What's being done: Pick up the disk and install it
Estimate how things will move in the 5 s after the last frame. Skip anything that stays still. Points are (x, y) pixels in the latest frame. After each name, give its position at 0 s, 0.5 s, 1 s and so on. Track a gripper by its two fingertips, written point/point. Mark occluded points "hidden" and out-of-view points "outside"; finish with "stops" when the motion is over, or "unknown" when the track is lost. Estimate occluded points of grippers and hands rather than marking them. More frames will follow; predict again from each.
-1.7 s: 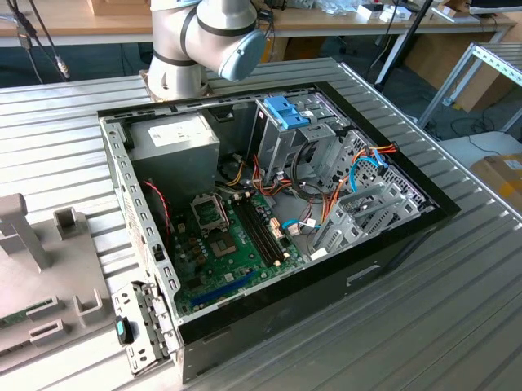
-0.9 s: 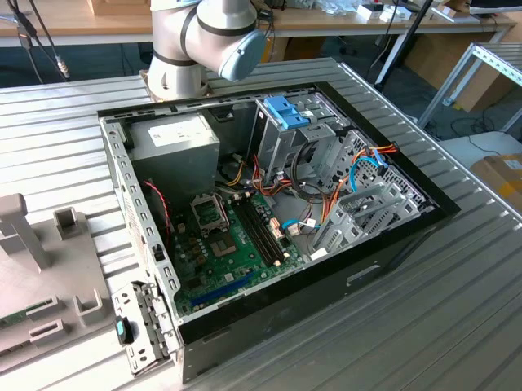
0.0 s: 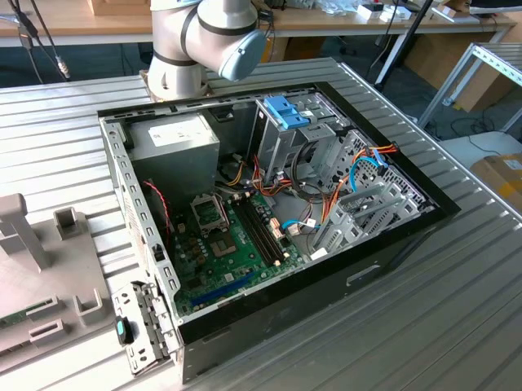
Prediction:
hard disk in blue caddy: hidden hidden hidden hidden (3, 104) (7, 87) (11, 67) (18, 54) (25, 42) (45, 36) (61, 35)

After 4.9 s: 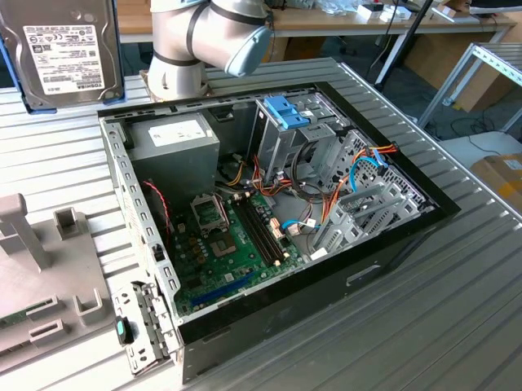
hard disk in blue caddy: (58, 35) (73, 33) (84, 32) (89, 32) (95, 31) (104, 30) (116, 29) (133, 28) (144, 26) (153, 25) (159, 25)

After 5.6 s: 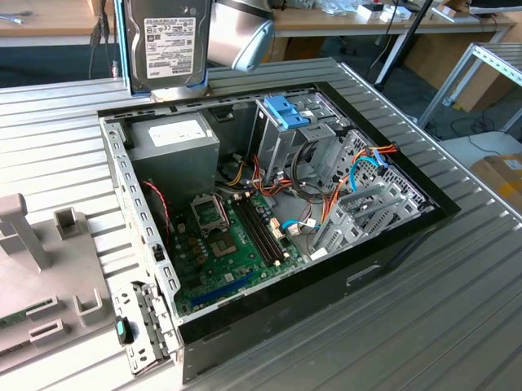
hard disk in blue caddy: (166, 25) (174, 37) (180, 45) (182, 47) (182, 47) (184, 49) (186, 52) (188, 53) (190, 54) (195, 54) (204, 53)
gripper: outside outside/(157, 0) (156, 0)/(166, 13) (156, 1)/(167, 13) (156, 1)/(167, 13) (157, 2)/(168, 15) (159, 5)/(170, 17) (160, 6)/(171, 19) (162, 7)/(173, 20) (173, 7)/(184, 19) (184, 6)/(196, 19)

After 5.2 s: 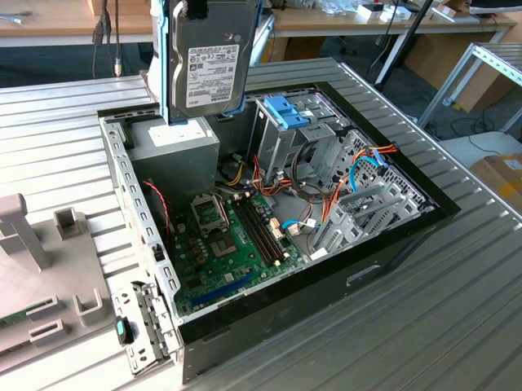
hard disk in blue caddy: (208, 53) (216, 52) (224, 52) (231, 52) (234, 57) (238, 61) (241, 66) (245, 70) (247, 72) (249, 74) (251, 76)
gripper: (186, 6)/(197, 19) (197, 6)/(209, 19) (209, 6)/(221, 18) (209, 6)/(221, 18) (210, 7)/(222, 19) (213, 11)/(226, 23) (220, 18)/(232, 31) (225, 24)/(238, 37) (225, 24)/(238, 37) (226, 25)/(239, 38) (230, 28)/(244, 42)

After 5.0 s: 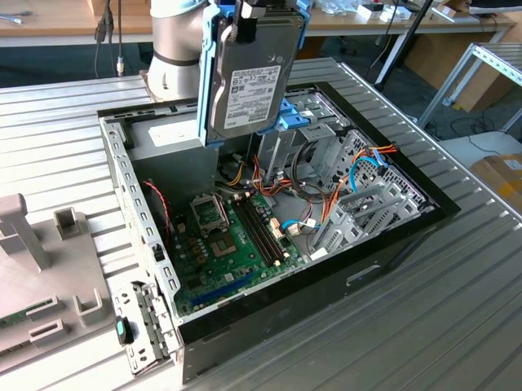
hard disk in blue caddy: (251, 76) (258, 77) (264, 79) (271, 80) (277, 81) (296, 79) (314, 78) (329, 81) (342, 94) (350, 102) (359, 110)
gripper: (230, 28)/(244, 42) (235, 33)/(249, 47) (237, 35)/(252, 50) (242, 35)/(257, 50) (259, 34)/(274, 48) (288, 34)/(304, 47) (311, 32)/(327, 45) (318, 33)/(334, 45) (339, 50)/(357, 63) (347, 57)/(366, 71) (356, 65)/(376, 79)

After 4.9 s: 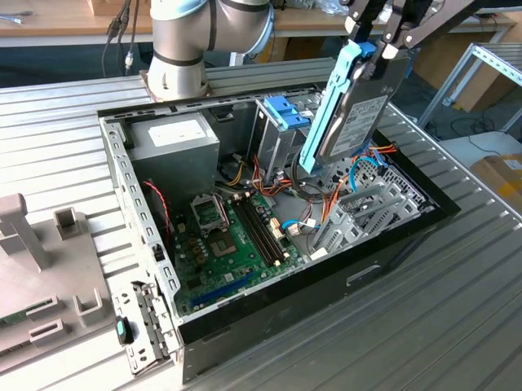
hard disk in blue caddy: (356, 108) (369, 121) (373, 127) (376, 129) (380, 130) (389, 132) (400, 135) (401, 136) (400, 137) stops
gripper: (354, 63)/(373, 77) (366, 74)/(386, 89) (372, 81)/(391, 97) (374, 83)/(393, 99) (381, 84)/(400, 99) (393, 84)/(411, 99) (400, 86)/(419, 102) (407, 98)/(425, 113) (405, 104)/(423, 119) (405, 101)/(422, 116) (400, 97)/(416, 111)

